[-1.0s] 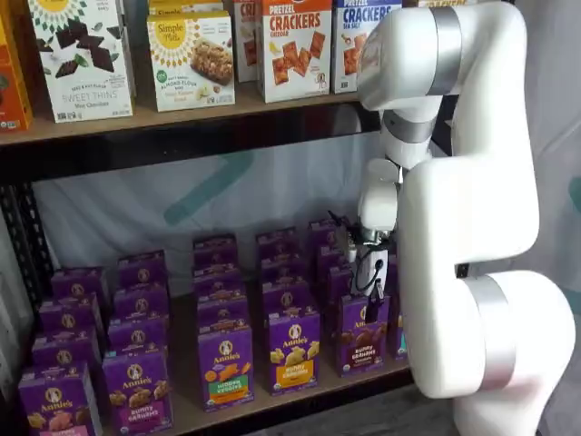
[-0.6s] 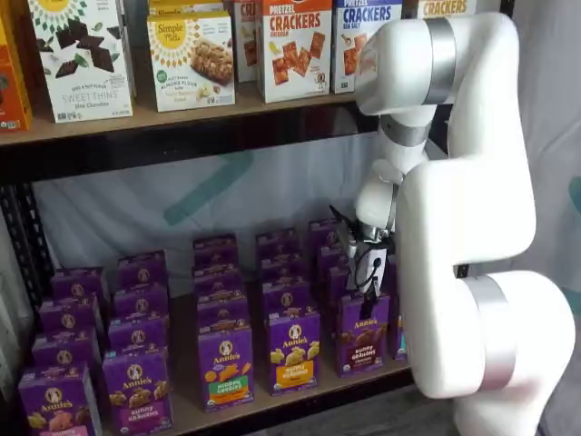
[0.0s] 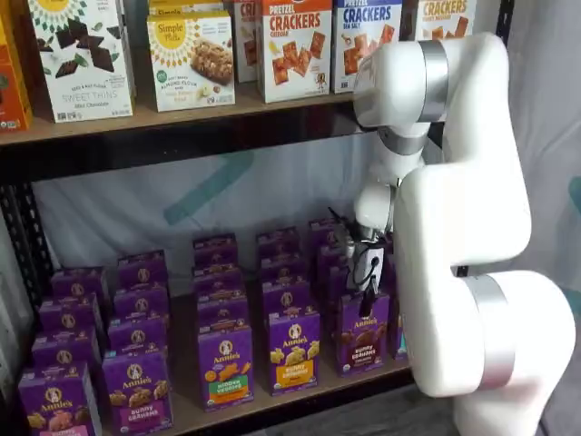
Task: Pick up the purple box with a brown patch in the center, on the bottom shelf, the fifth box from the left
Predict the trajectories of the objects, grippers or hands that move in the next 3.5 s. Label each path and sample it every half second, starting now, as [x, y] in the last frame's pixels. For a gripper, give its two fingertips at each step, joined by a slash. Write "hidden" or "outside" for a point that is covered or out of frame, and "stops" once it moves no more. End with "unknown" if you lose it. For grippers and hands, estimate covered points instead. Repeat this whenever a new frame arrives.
purple chocolate Bunny Grahams box: [363, 334] [363, 334] [363, 334] [363, 334] [364, 335] [365, 337] [369, 341] [372, 349]
robot gripper: [364, 317]/[356, 299] [365, 326]/[356, 307] [364, 333]/[355, 314] [363, 333]/[355, 317] [360, 330]/[357, 320] [360, 329]/[356, 321] [362, 331]/[359, 323] [366, 338]/[362, 330]

